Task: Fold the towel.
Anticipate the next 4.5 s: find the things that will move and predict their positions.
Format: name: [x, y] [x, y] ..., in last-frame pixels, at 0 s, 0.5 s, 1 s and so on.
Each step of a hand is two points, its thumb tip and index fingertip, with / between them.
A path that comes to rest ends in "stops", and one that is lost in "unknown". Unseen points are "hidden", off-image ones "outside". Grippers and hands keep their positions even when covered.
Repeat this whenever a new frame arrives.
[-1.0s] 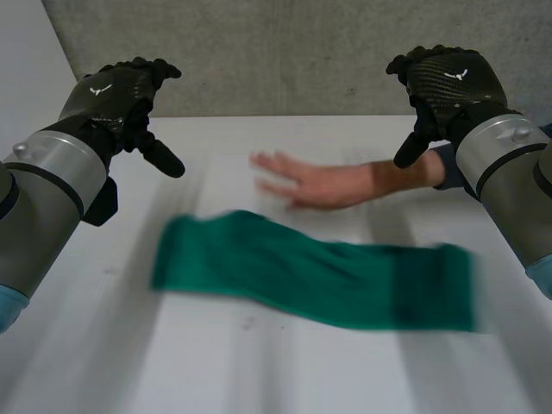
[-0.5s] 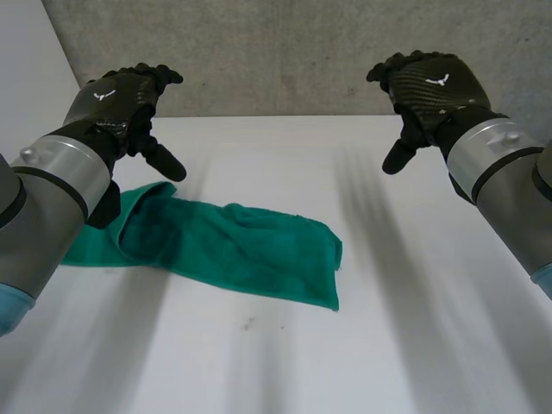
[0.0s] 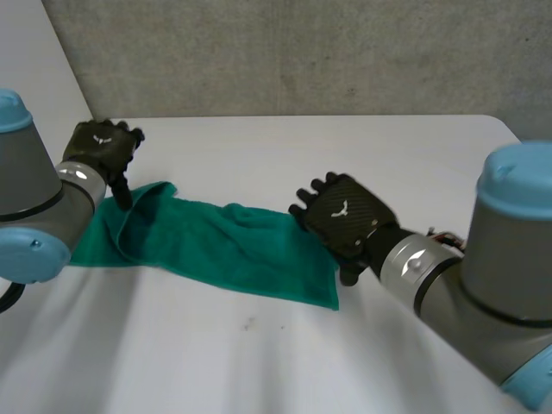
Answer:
green towel: [203, 245] [211, 235] [299, 103] [276, 237] [282, 233] [285, 234] [289, 232] [284, 210] [298, 263] [318, 30]
left robot hand: [126, 206]/[141, 138] [121, 208]/[130, 188] [91, 36]/[93, 22] [151, 296]/[154, 239] [141, 286]/[174, 231] [164, 292]/[204, 249] [174, 268]/[198, 238] [114, 222]/[126, 199] [112, 306]/[129, 278] outside
right robot hand: [348, 281]/[292, 210] [335, 246]/[310, 214] [420, 37]/[409, 13] [418, 210]/[404, 188] [447, 203]/[436, 179] [442, 215]/[430, 189] [439, 222]/[429, 196] [464, 224]/[447, 198] [466, 289]/[441, 261] outside

